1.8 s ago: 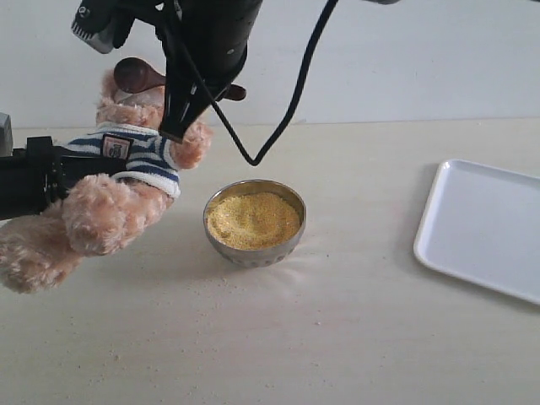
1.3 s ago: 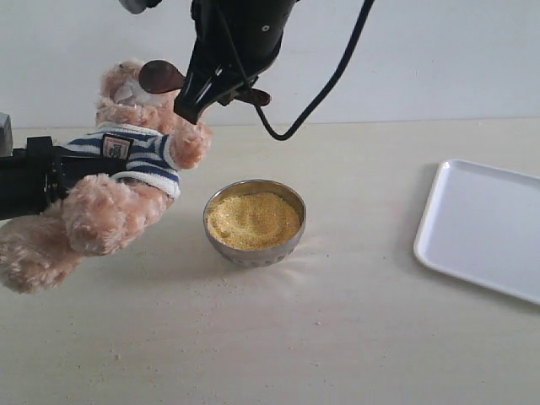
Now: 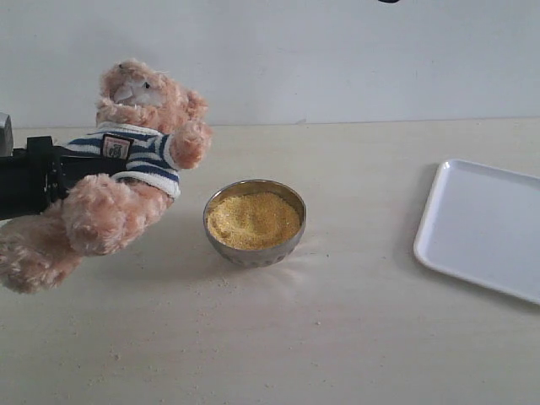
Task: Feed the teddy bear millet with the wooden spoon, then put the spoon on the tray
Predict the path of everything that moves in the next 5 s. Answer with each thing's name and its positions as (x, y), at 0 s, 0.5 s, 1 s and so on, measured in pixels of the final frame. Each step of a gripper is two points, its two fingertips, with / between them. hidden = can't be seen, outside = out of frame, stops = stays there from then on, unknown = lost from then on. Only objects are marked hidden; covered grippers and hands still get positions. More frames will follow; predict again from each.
dark wooden spoon: hidden hidden hidden (302, 194) (295, 205) (291, 210) (291, 213) (286, 220) (287, 220) (302, 219) (305, 214)
robot's right gripper: outside (328, 37)/(340, 29) (301, 193)/(311, 184) (307, 200)/(314, 189) (303, 216)/(309, 205) (303, 220)/(309, 210) (308, 228)/(314, 218) (290, 234)/(297, 224) (288, 228)/(296, 219) (311, 232)/(319, 222) (310, 227)/(319, 218)

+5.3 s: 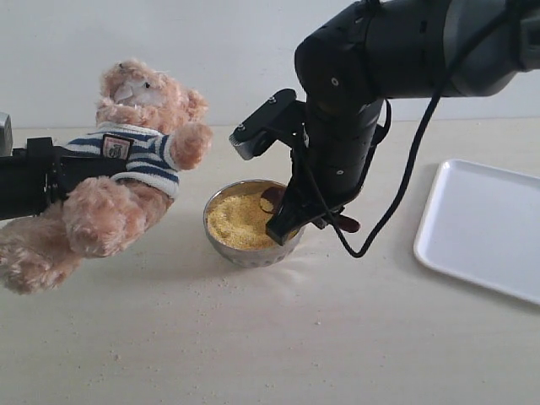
dark wooden spoon: (307, 212) (307, 213) (319, 202) (287, 116) (243, 68) (188, 82) (164, 83) (164, 96) (172, 87) (179, 82) (174, 77)
robot's right gripper: (315, 226)/(324, 216) (315, 226)/(324, 217) (328, 216)/(337, 205) (298, 129)/(309, 119) (261, 82)/(273, 74) (194, 100)/(207, 94) (180, 97)/(191, 90) (182, 123)/(189, 111) (193, 100)/(199, 86) (205, 97)/(210, 82) (202, 92)/(206, 77)

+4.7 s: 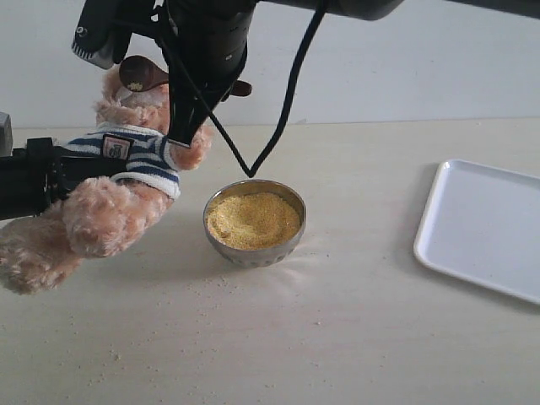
teddy bear in striped shirt: (110, 177) (110, 177) (110, 177) (110, 177) (110, 178) (108, 181) (105, 191) (102, 208) (111, 219) (118, 228) (117, 228)
dark wooden spoon: (181, 79) (170, 76) (175, 74) (182, 67) hidden hidden hidden hidden hidden hidden hidden
robot's left gripper: (127, 181)/(133, 168) (127, 181)/(133, 168) (127, 181)/(133, 168) (127, 181)/(133, 168) (127, 181)/(133, 168) (126, 182)/(132, 169) (120, 191)/(128, 179) (104, 214)/(118, 204) (125, 222)/(141, 216) (116, 229)/(134, 224) (115, 229)/(133, 224)
robot's right gripper: (205, 96)/(210, 81) (198, 91)/(201, 76) (205, 85)/(206, 69) (206, 85)/(209, 69) (295, 27)/(307, 17) outside outside outside stops

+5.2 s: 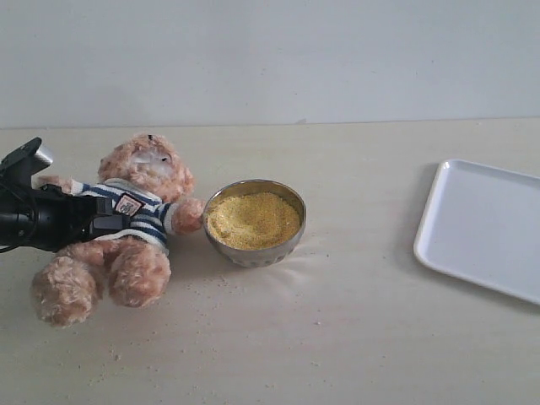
teddy bear in striped shirt: (117, 228) (118, 227) (132, 236) stops
robot's left gripper: (115, 229)/(133, 224) (102, 232)/(145, 220) (66, 204)/(118, 200) (25, 204)/(85, 203) outside outside outside outside outside outside outside

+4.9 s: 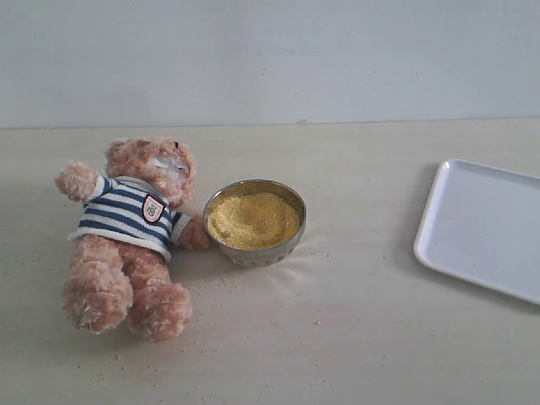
dark wooden spoon: hidden (497, 50) (515, 157) (513, 213) (508, 223) (507, 224) stops
robot's right gripper: outside (503, 68)/(518, 65) (531, 179)/outside (512, 236)/(525, 237) (508, 243)/(520, 244) (506, 244)/(518, 245) (494, 242)/(530, 245) (496, 237)/(533, 240) outside outside outside

